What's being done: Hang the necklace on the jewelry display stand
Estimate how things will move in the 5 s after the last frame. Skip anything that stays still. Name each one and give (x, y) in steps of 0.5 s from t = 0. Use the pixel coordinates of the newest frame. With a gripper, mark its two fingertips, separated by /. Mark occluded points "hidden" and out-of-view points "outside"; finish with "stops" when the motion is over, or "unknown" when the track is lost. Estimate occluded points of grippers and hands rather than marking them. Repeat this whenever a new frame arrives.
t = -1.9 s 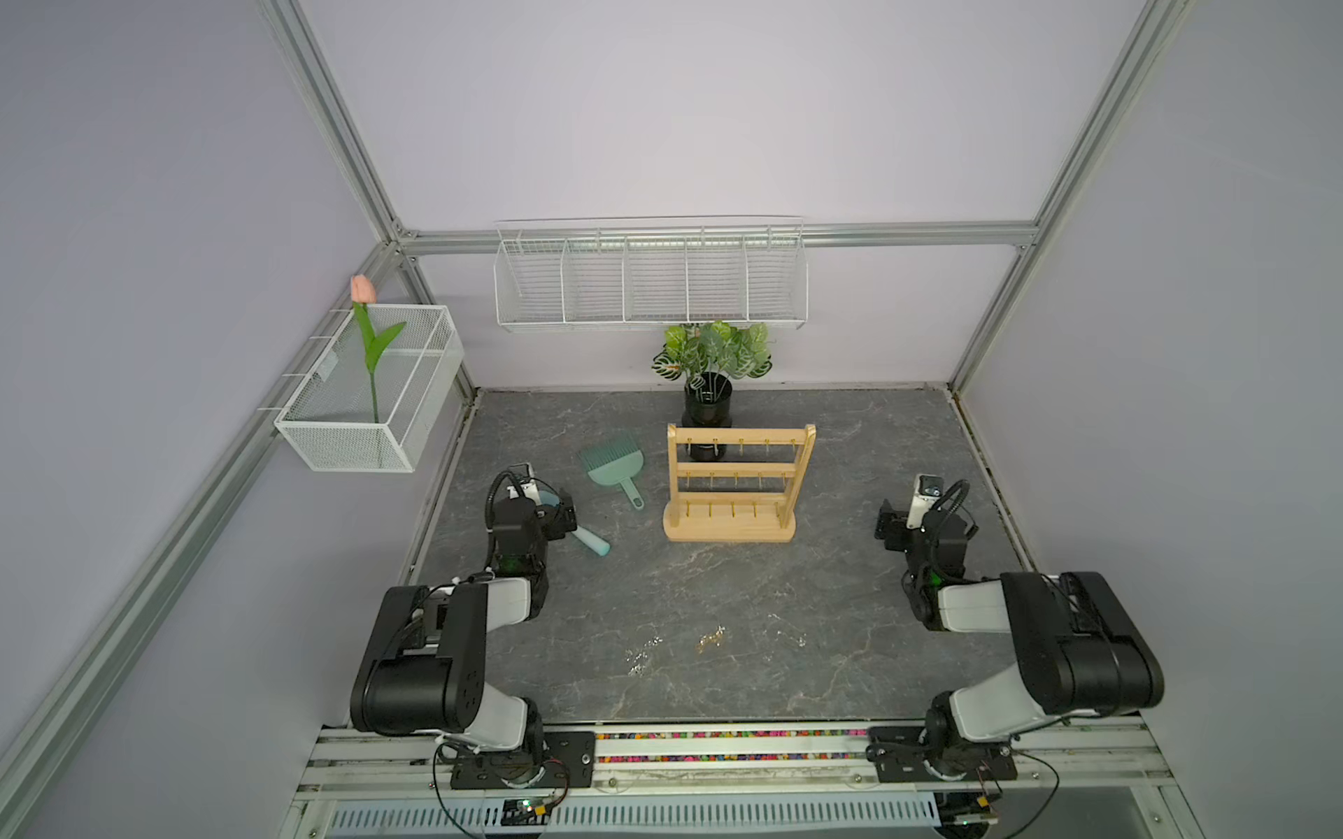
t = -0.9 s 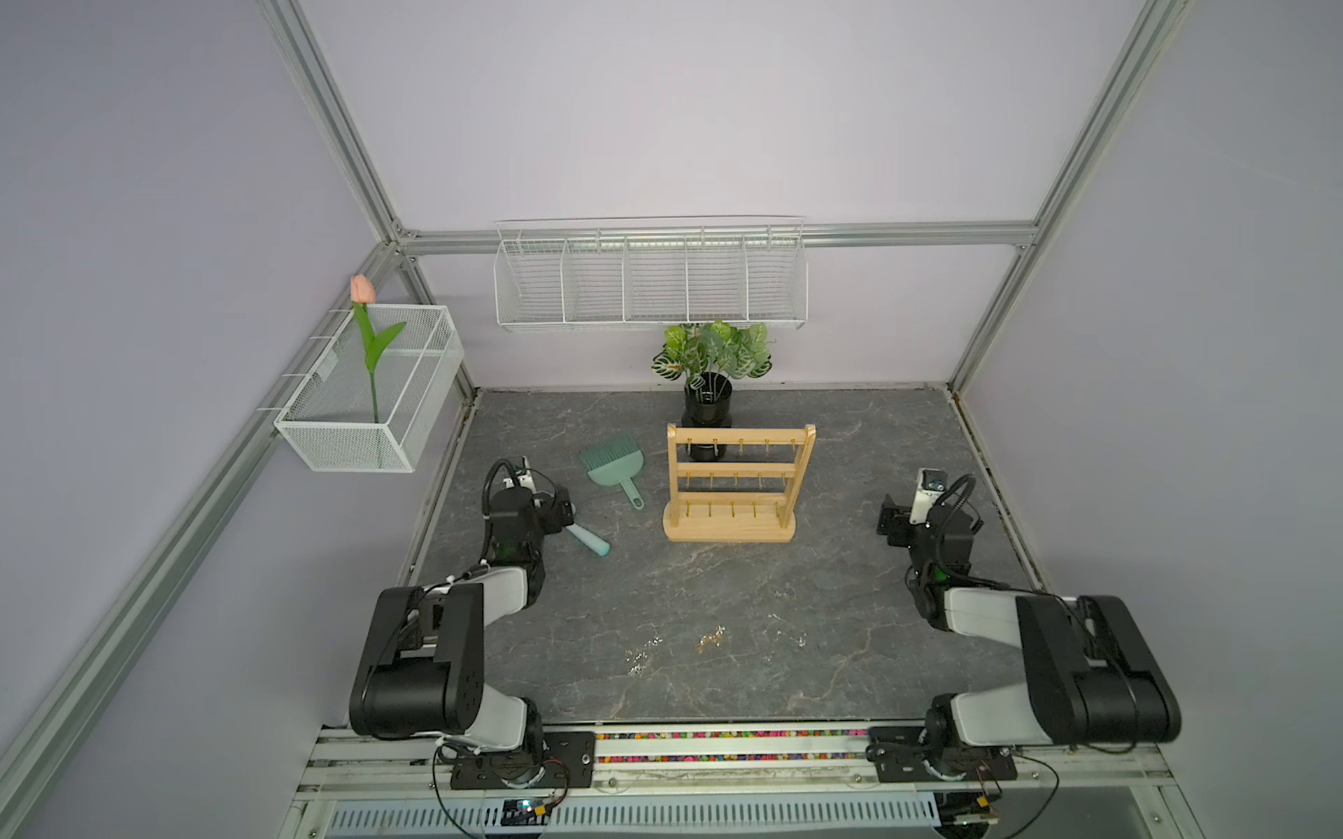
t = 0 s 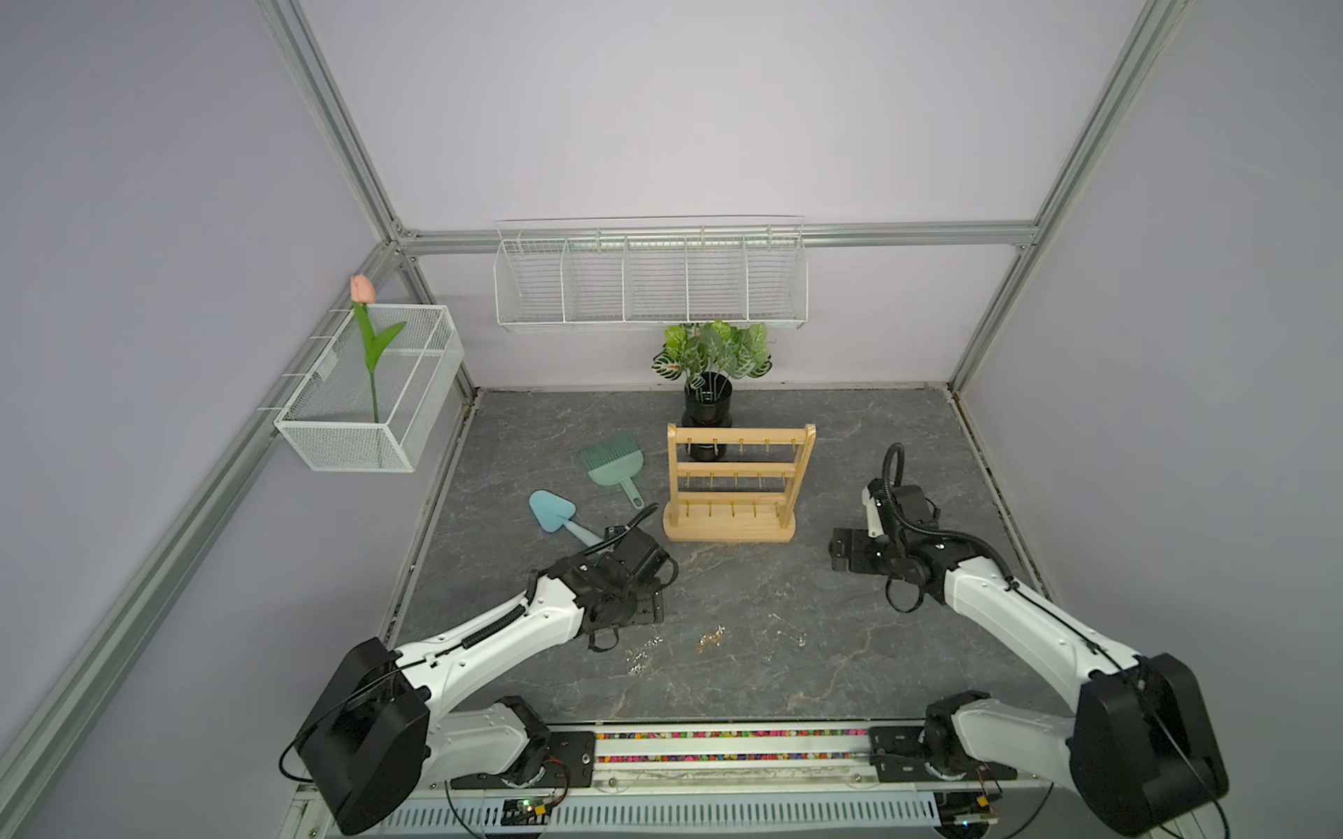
thin silver necklace: (644, 654) (644, 654) (644, 654) (644, 654) (644, 654) (644, 654) (644, 654) (644, 653) (651, 626) (657, 594) (657, 569)
robot's left gripper: (608, 609)/(652, 604) (603, 638)/(643, 631) (608, 652)/(634, 647) (618, 656)/(634, 653) (624, 657)/(630, 656) (625, 655)/(626, 655) (628, 642)/(628, 642) (630, 627)/(630, 627) (637, 602)/(638, 602) (643, 579)/(644, 579) (647, 554)/(648, 554)
robot's right gripper: (831, 547)/(880, 550) (823, 565)/(871, 568) (819, 567)/(866, 569) (816, 566)/(863, 567) (815, 567)/(862, 568) (813, 567)/(861, 568) (810, 567)/(858, 568) (803, 563)/(851, 560) (749, 583)/(784, 561) (701, 594)/(720, 559) (675, 598)/(688, 556)

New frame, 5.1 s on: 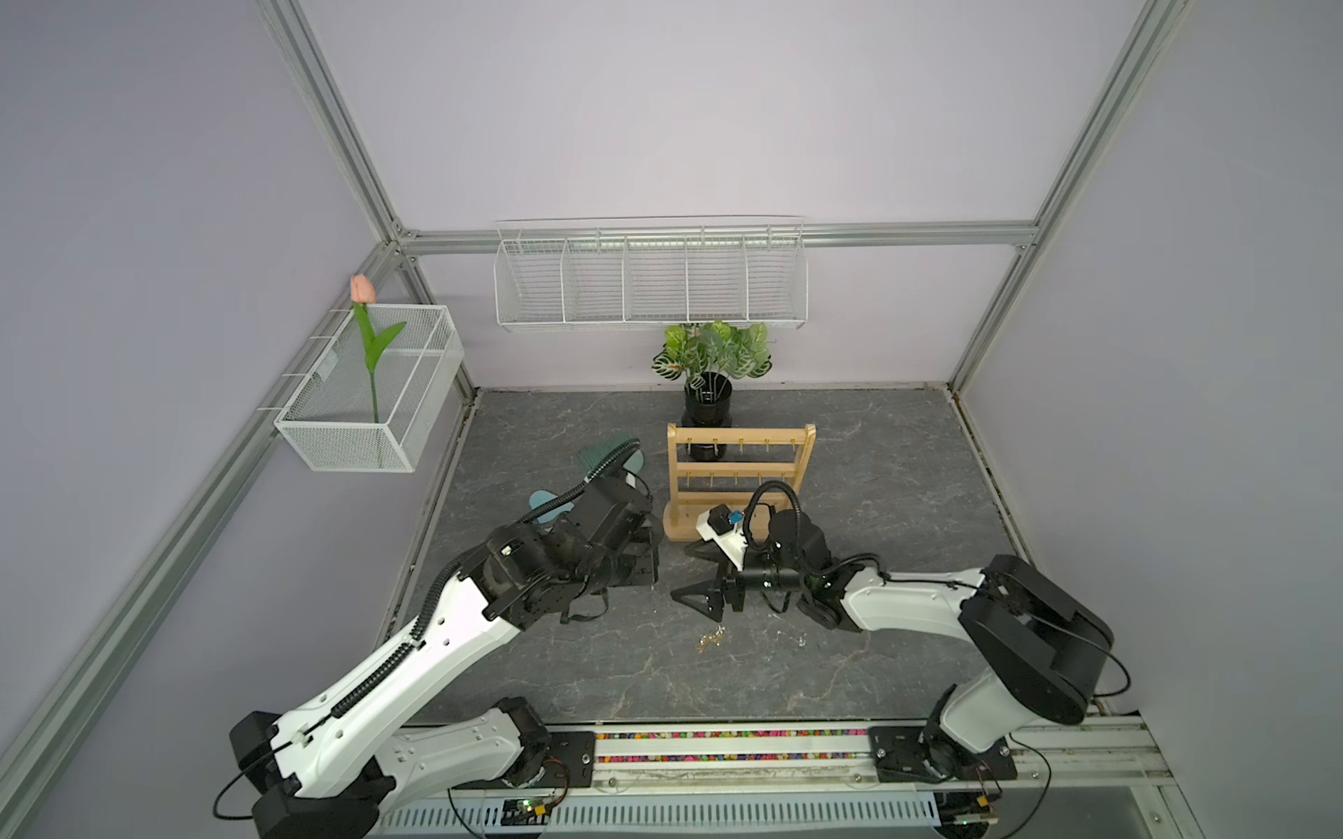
robot's left gripper: (647, 551)/(648, 551) (649, 538)/(650, 538) (650, 534)/(651, 534) (653, 541)/(654, 541) (655, 543)/(655, 543) (654, 544)/(654, 544) (653, 543)/(653, 543) (650, 544)/(651, 544) (643, 537)/(647, 537) (616, 534)/(645, 531) (638, 563)/(658, 563)
robot's right gripper: (671, 595)/(684, 553) (659, 598)/(666, 560) (653, 596)/(658, 562) (651, 582)/(654, 550) (649, 574)/(650, 552) (651, 571)/(652, 554) (651, 570)/(651, 563) (651, 568)/(651, 567) (649, 573)/(649, 572) (653, 559)/(653, 559) (668, 519)/(669, 519)

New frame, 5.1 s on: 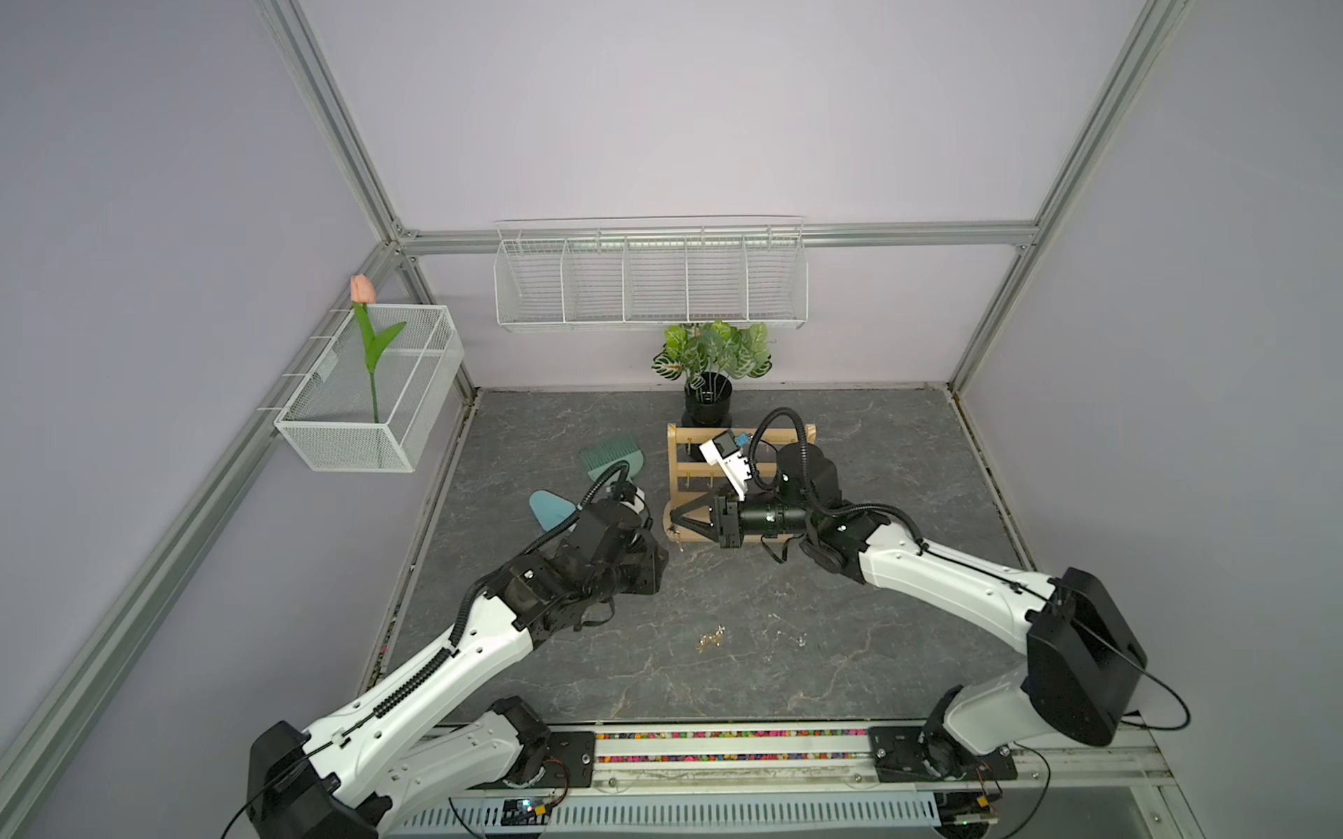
robot's left gripper: (646, 557)/(666, 557) (664, 542)/(682, 544) stops

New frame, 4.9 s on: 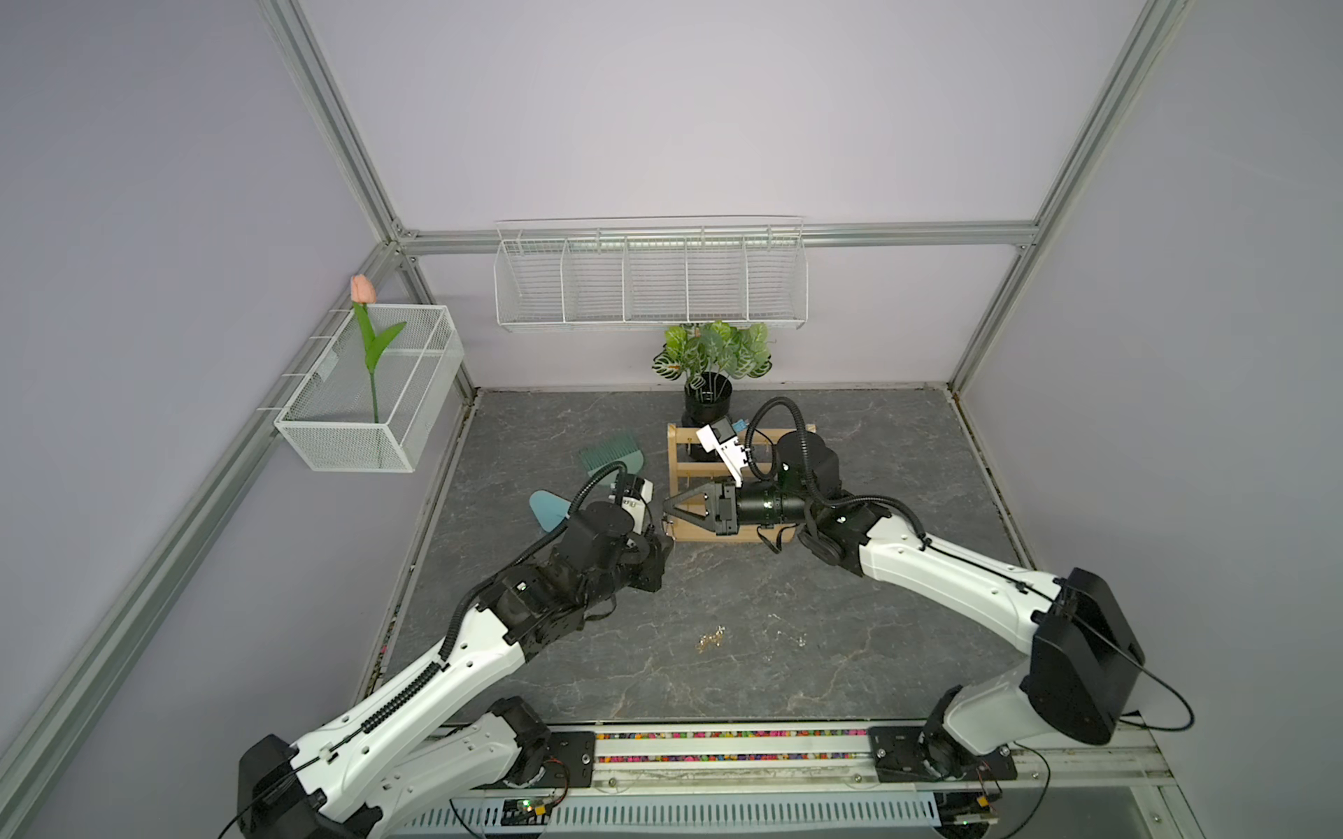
robot's left gripper: (657, 539)/(671, 542) (660, 540)/(675, 543) (657, 534)/(672, 537) (658, 520)/(671, 523) (662, 522)/(666, 522) (658, 519)/(658, 519) (650, 507)/(651, 507) (654, 494)/(655, 494) (663, 498)/(663, 498) (678, 508)/(678, 508) (685, 512)/(685, 512)

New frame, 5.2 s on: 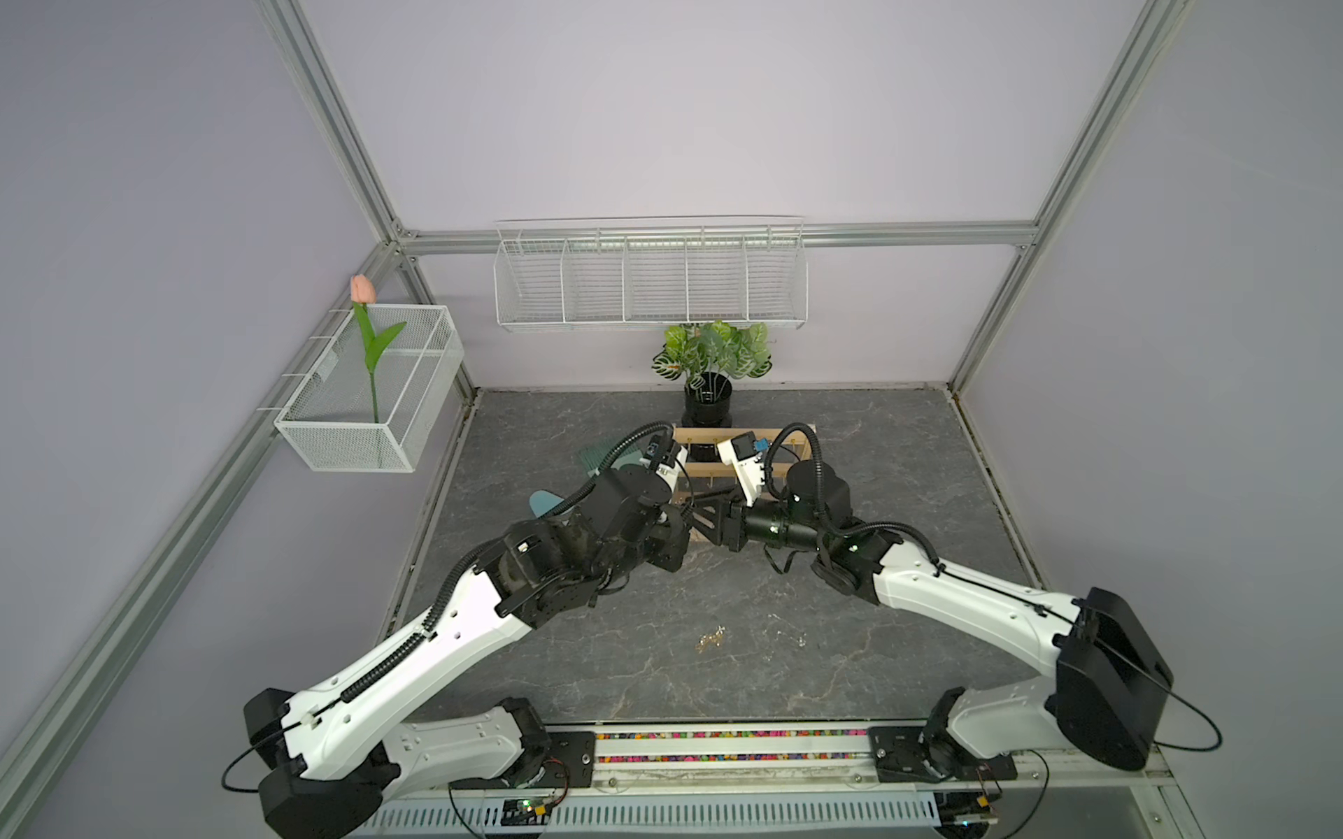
robot's right gripper: (677, 509)/(685, 503) (683, 518)/(690, 513) (682, 521)/(690, 512) (683, 515)/(690, 507) (681, 511)/(686, 506) (683, 513)/(690, 505) (676, 526)/(682, 517) (666, 518)/(676, 507) (675, 509)/(688, 501) (686, 496)/(696, 491) (702, 492)/(711, 488)

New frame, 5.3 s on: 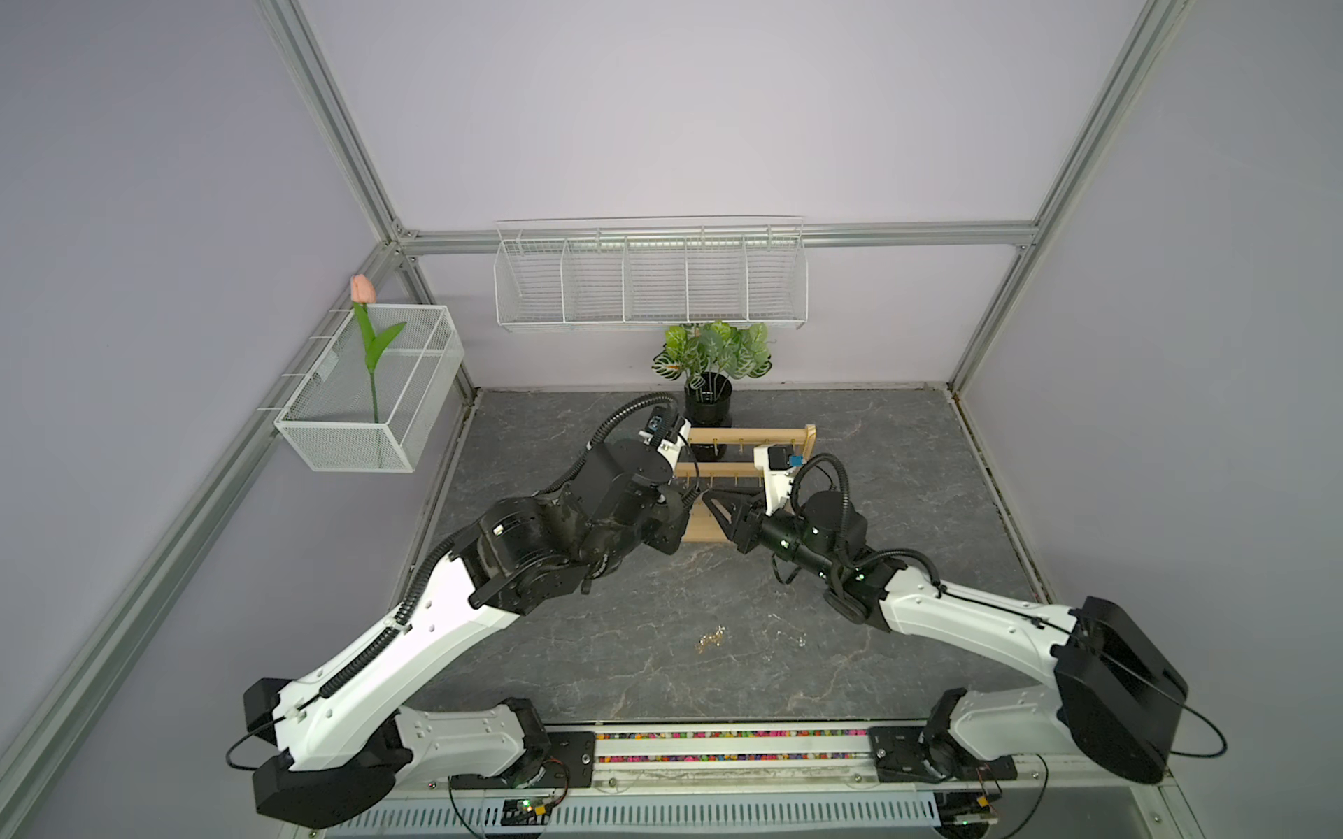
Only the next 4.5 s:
robot's right gripper: (703, 494)/(712, 490) (701, 507)/(716, 493) (694, 508)/(705, 497) (690, 508)/(701, 497) (702, 503)/(711, 491) (691, 512)/(699, 501) (682, 508)/(693, 496) (678, 498)/(683, 492) (694, 484)/(697, 480) (688, 489)/(696, 480)

